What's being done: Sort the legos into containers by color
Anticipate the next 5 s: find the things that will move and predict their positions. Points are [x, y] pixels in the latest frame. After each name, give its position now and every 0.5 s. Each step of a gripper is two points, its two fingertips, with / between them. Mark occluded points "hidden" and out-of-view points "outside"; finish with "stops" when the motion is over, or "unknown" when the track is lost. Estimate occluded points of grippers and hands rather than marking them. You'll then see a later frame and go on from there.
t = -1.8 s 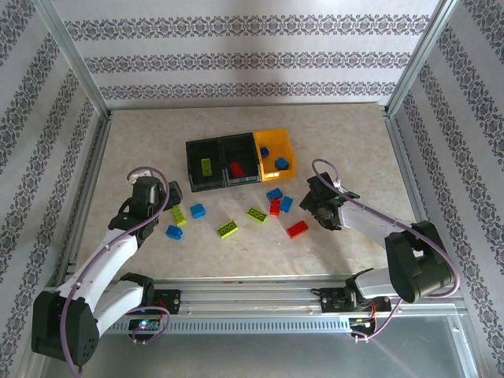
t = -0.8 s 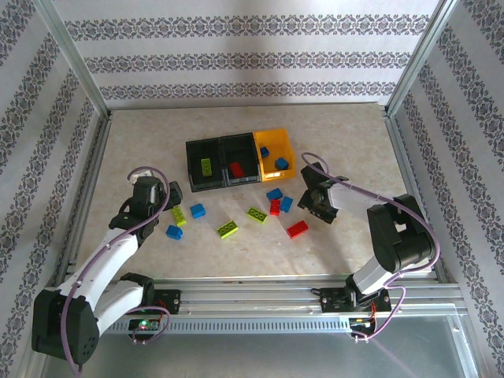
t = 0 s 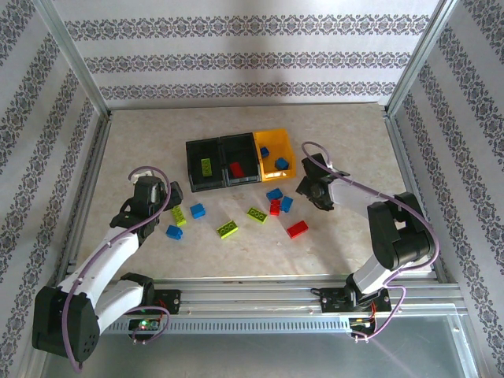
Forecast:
red lego brick: hidden hidden [329, 193] [329, 193] [329, 193] [328, 192] [318, 191] hidden hidden [246, 164] [245, 162]
robot's right gripper: [306, 190]/[323, 201] [311, 185]/[328, 195] [319, 182]/[341, 195] [314, 185]/[340, 192] [318, 188]/[338, 193] [319, 189]/[336, 193] [307, 187]/[323, 190] [254, 163]/[269, 161] [239, 156]/[254, 153] stops

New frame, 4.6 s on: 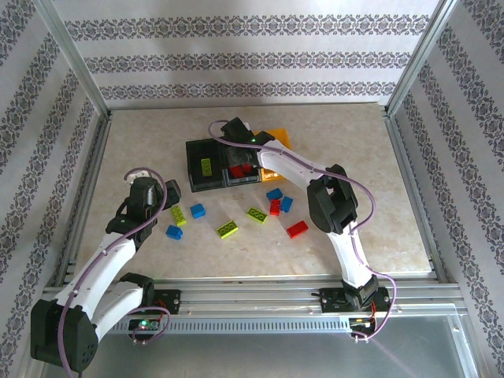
robot's left gripper: [144, 195]/[171, 185] [144, 195]/[171, 185] [148, 197]/[175, 188] [163, 201]/[189, 194] [167, 205]/[194, 198] stops
robot's right gripper: [236, 157]/[256, 152] [239, 157]/[259, 152] [264, 176]/[285, 176] [287, 193]/[307, 197] [285, 197]/[303, 202] [283, 198]/[300, 203] [288, 202]/[302, 206] [290, 207]/[299, 209] [287, 199]/[295, 201] [277, 160]/[285, 161] [272, 158]/[280, 158]

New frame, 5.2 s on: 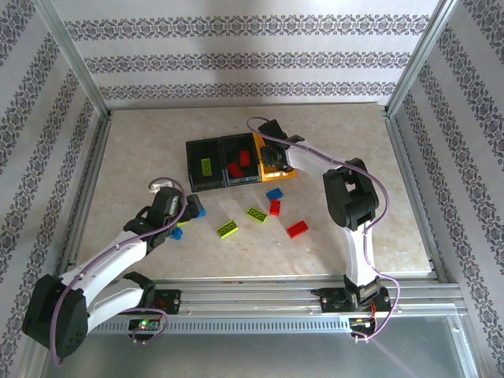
robot's left gripper: [167, 208]/[194, 201] [167, 209]/[194, 202] [167, 207]/[193, 200] [165, 209]/[190, 202] [164, 209]/[186, 202] [165, 213]/[184, 207] [167, 216]/[183, 212] [171, 216]/[179, 214] [172, 206]/[180, 204] [174, 177]/[182, 176] [193, 157]/[201, 157]
robot's right gripper: [271, 159]/[279, 159] [273, 164]/[280, 165] [273, 167]/[280, 168] [269, 164]/[281, 166] [268, 153]/[287, 157] [272, 158]/[300, 163] [279, 155]/[307, 161] [277, 156]/[306, 161] [279, 165]/[308, 169] [285, 179]/[313, 185] [282, 185]/[309, 193]

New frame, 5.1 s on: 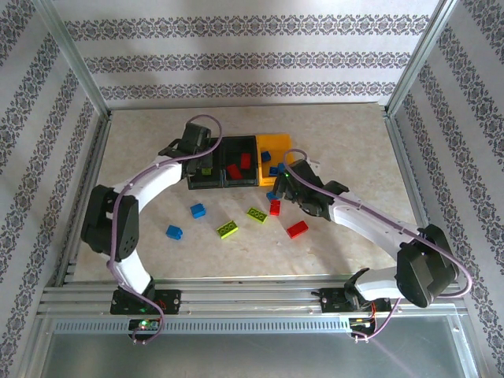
robot's left gripper: [198, 156]/[205, 156] [209, 156]/[216, 157] [205, 157]/[217, 158] [194, 157]/[212, 157] [166, 167]/[196, 163] [148, 182]/[178, 175] [143, 192]/[172, 183] [145, 195]/[174, 186] [148, 198]/[176, 189] [149, 199]/[177, 190] [152, 199]/[181, 191]
robot's right gripper: [281, 186]/[308, 194] [273, 200]/[299, 206] [266, 202]/[293, 207] [267, 203]/[288, 208] [267, 203]/[285, 207] [270, 205]/[282, 208] [273, 206]/[280, 207] [258, 187]/[265, 188] [238, 162]/[246, 162] [236, 160]/[244, 159] [236, 158]/[245, 157]

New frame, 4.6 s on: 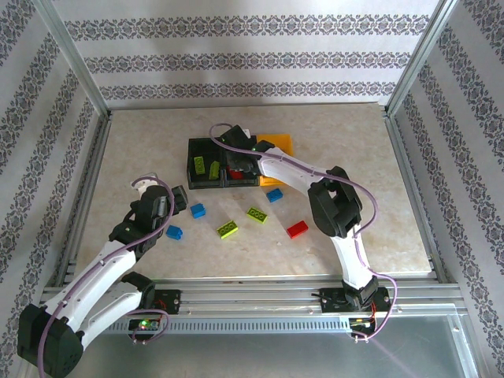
lime green lego brick: [228, 229] [228, 229] [228, 229] [228, 229] [228, 229] hidden hidden hidden hidden hidden [203, 172]
robot's left gripper: [149, 199]/[177, 190] [153, 199]/[181, 191] [168, 200]/[195, 197] [194, 212]/[217, 218] [212, 220]/[231, 230] [219, 226]/[236, 235] [218, 226]/[228, 231] [217, 214]/[224, 217] [199, 173]/[207, 173] [198, 163]/[206, 164] [201, 164]/[210, 164]
robot's right gripper: [236, 160]/[244, 159] [236, 158]/[245, 157] [236, 149]/[246, 148] [243, 154]/[260, 154] [257, 173]/[284, 176] [275, 186]/[302, 192] [276, 186]/[304, 193] [276, 190]/[303, 196] [273, 192]/[301, 197] stops

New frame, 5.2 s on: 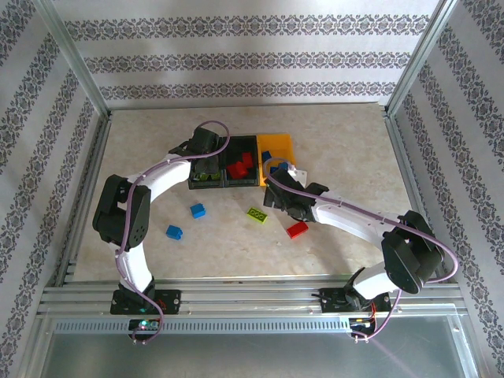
robot's left gripper: [199, 164]/[211, 165] [195, 159]/[211, 160] [178, 167]/[201, 167] [155, 179]/[185, 176] [143, 194]/[173, 187] [144, 197]/[173, 189] stops
robot's right gripper: [273, 196]/[301, 201] [274, 197]/[301, 202] [266, 196]/[290, 200] [260, 192]/[283, 196] [260, 191]/[281, 194] [264, 188]/[282, 191] [276, 198]/[293, 201] [271, 193]/[290, 196] [275, 192]/[289, 195] [281, 194]/[289, 196] [274, 173]/[281, 174]

